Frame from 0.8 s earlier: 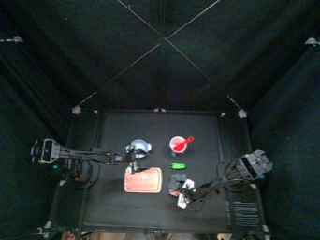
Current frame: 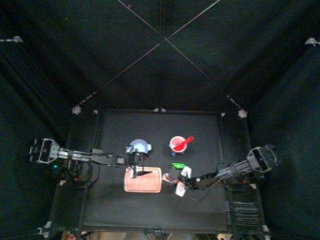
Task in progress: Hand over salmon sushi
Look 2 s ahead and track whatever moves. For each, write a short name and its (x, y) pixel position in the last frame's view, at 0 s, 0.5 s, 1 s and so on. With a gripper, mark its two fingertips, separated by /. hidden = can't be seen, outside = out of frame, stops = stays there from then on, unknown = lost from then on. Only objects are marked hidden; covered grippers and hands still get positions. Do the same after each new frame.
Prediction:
salmon sushi: (167, 178) (165, 168) stops
left gripper: (153, 172)/(150, 158) (151, 173)/(149, 158) (154, 173)/(152, 159) (158, 173)/(157, 160) (161, 173)/(162, 161)
right gripper: (166, 180)/(169, 176) (166, 171)/(167, 166) stops

